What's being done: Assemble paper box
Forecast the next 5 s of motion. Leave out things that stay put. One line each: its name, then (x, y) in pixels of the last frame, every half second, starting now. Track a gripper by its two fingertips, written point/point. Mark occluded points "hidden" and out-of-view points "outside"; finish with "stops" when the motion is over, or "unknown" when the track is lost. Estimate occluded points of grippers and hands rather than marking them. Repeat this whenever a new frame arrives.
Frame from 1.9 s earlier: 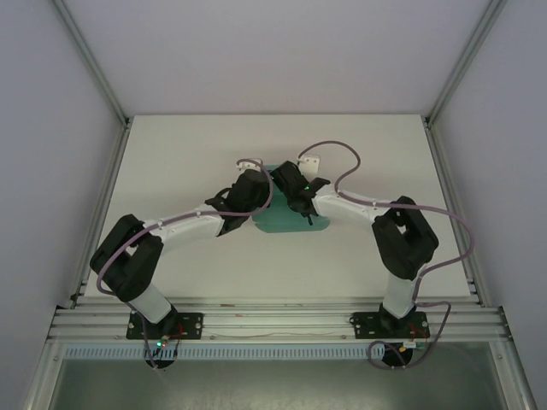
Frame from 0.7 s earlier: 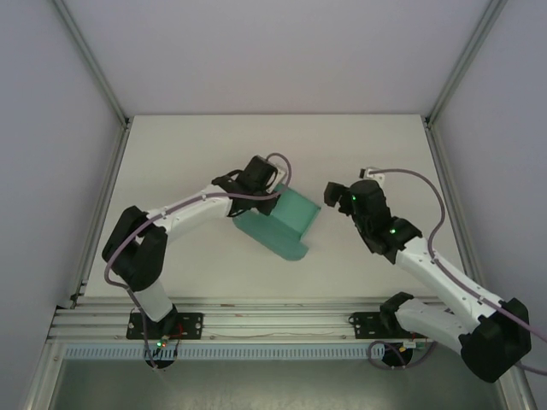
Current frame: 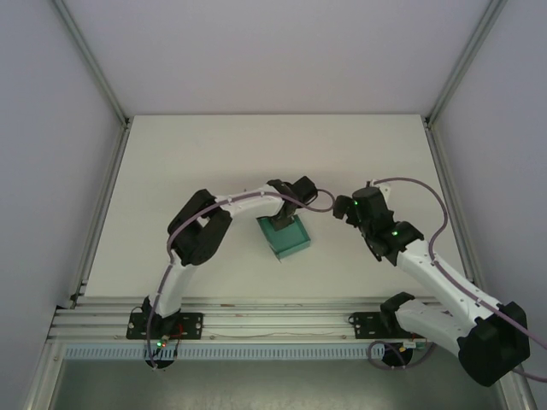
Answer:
teal paper box: (284, 232) (283, 227) (283, 226) (283, 226) (283, 226) (274, 221) (263, 214) (262, 201) (268, 194) (275, 197) (281, 199)
left gripper: (285, 225)/(279, 229) (288, 223)/(281, 226) (285, 203)/(277, 210) (252, 188)/(248, 200) (229, 187)/(229, 201) (227, 189)/(227, 203) (226, 190)/(227, 204) (215, 184)/(218, 199) (217, 181)/(220, 196) (232, 183)/(233, 197) (247, 186)/(246, 198)
right gripper: (338, 198)/(334, 214) (343, 200)/(339, 217) (329, 206)/(329, 223) (300, 206)/(307, 215) (282, 207)/(292, 210) (278, 207)/(288, 209) (273, 205)/(284, 209) (272, 204)/(284, 211) (278, 201)/(288, 210) (286, 195)/(293, 207) (294, 189)/(298, 204)

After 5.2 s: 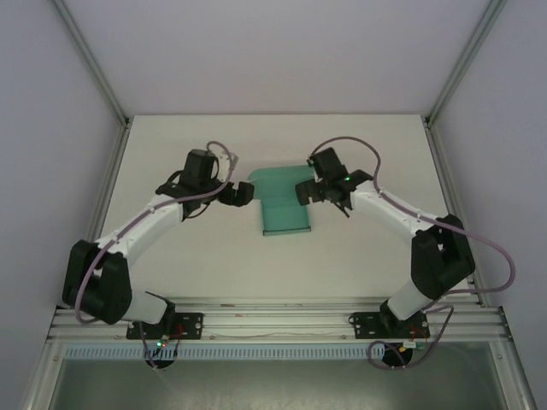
teal paper box: (284, 200) (282, 197) (281, 190) (281, 183) (282, 182) (282, 186) (281, 193) (282, 194) (283, 195) (284, 198) (285, 201)
left gripper: (253, 187)/(251, 199) (254, 184)/(249, 195) (257, 176)/(252, 188) (262, 170)/(259, 184) (266, 173)/(264, 187) (269, 178)/(268, 191) (265, 171)/(265, 184) (263, 160)/(264, 172) (270, 171)/(270, 181) (268, 177)/(269, 185) (267, 183)/(267, 190)
right gripper: (297, 187)/(300, 202) (303, 184)/(309, 195) (301, 177)/(308, 190) (296, 171)/(301, 188) (293, 171)/(297, 188) (292, 176)/(294, 193) (292, 187)/(295, 204) (291, 195)/(297, 213) (295, 197)/(300, 214) (301, 194)/(303, 210) (307, 191)/(307, 206)

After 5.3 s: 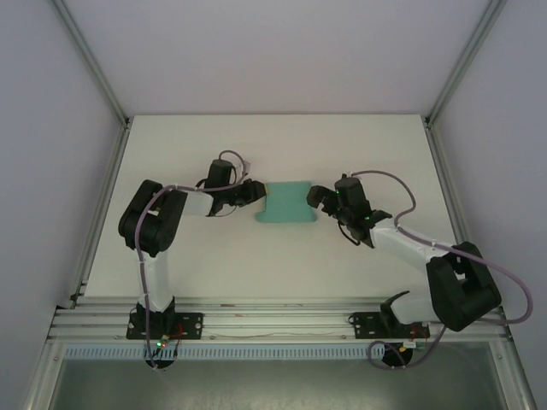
teal paper box: (286, 202) (284, 201) (285, 197) (288, 202) (289, 208) (289, 208) (288, 210) (286, 219) stops
left gripper: (266, 186)/(266, 192) (263, 187)/(263, 193) (266, 182)/(265, 190) (268, 186)/(275, 214) (270, 194)/(279, 229) (275, 199)/(277, 227) (278, 205)/(274, 227) (276, 210)/(270, 232) (279, 210)/(274, 230) stops
right gripper: (311, 190)/(309, 203) (298, 187)/(296, 197) (295, 184)/(295, 191) (300, 189)/(307, 205) (306, 190)/(319, 215) (312, 184)/(329, 214) (321, 179)/(337, 209) (333, 184)/(332, 198) (310, 209)/(315, 221) (313, 206)/(318, 217) (314, 200)/(315, 215)

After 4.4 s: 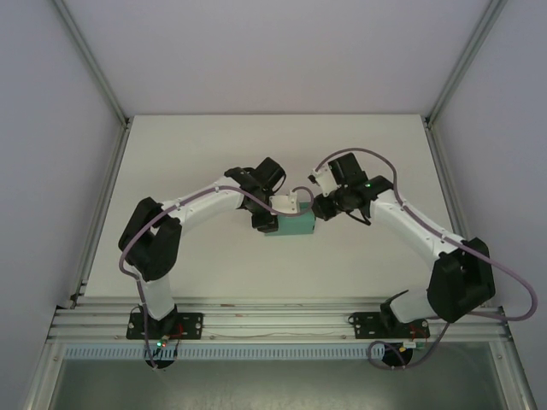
left gripper: (279, 210)/(274, 230) (279, 210)/(275, 230) (280, 213)/(276, 232) (281, 216)/(277, 233) (272, 216)/(267, 231) (262, 214)/(254, 228) (264, 210)/(257, 224) (264, 199)/(261, 215) (268, 208)/(264, 224) (271, 218)/(267, 233) (271, 223)/(266, 238)
right gripper: (313, 207)/(318, 218) (314, 201)/(316, 216) (313, 206)/(317, 223) (311, 212)/(316, 231) (307, 211)/(310, 229) (305, 210)/(308, 229) (304, 211)/(307, 229) (300, 213)/(303, 231) (298, 215)/(301, 232) (296, 217)/(300, 233) (302, 217)/(303, 232)

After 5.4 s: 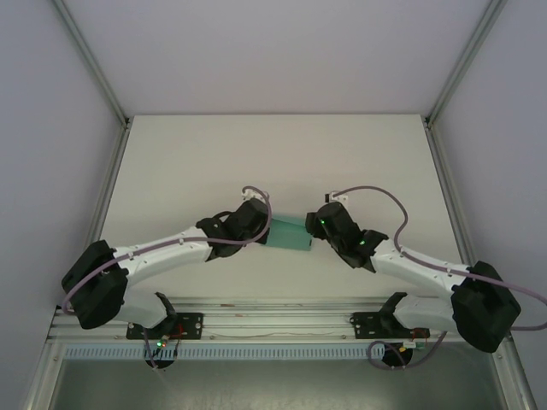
teal paper box: (288, 231) (285, 235) (285, 235) (284, 236) (284, 236) (276, 237) (273, 237) (270, 236) stops
left gripper: (269, 227)/(265, 242) (274, 232)/(269, 249) (268, 215)/(266, 230) (262, 227)/(261, 236) (262, 228)/(262, 237) (265, 228)/(263, 238) (251, 217)/(251, 229) (237, 205)/(238, 220) (223, 194)/(226, 210) (235, 202)/(236, 214) (245, 221)/(246, 232)
right gripper: (308, 216)/(307, 231) (306, 216)/(305, 232) (305, 218)/(305, 233) (309, 220)/(308, 236) (307, 220)/(308, 236) (288, 221)/(293, 238) (282, 226)/(290, 239) (276, 231)/(287, 239) (270, 236)/(284, 239) (273, 237)/(285, 241) (275, 227)/(287, 236)

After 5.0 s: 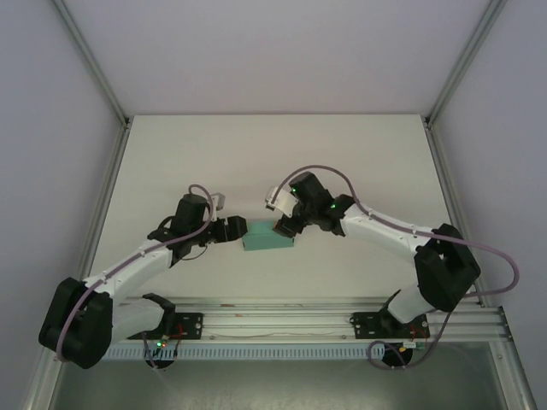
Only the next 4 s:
teal paper box: (268, 235) (267, 231) (273, 238) (276, 242) (278, 232) (282, 215) (281, 208) (280, 202) (280, 202)
left gripper: (245, 221)/(246, 232) (244, 220)/(244, 225) (251, 216)/(251, 226) (250, 210)/(251, 223) (242, 203)/(242, 217) (238, 202)/(239, 216) (236, 202)/(237, 217) (225, 198)/(227, 214) (183, 179)/(189, 200)
right gripper: (275, 227)/(287, 236) (275, 221)/(285, 234) (273, 230)/(284, 240) (273, 237)/(285, 249) (278, 233)/(286, 248) (280, 220)/(285, 237) (283, 219)/(287, 237) (302, 212)/(303, 231) (366, 186)/(361, 203)

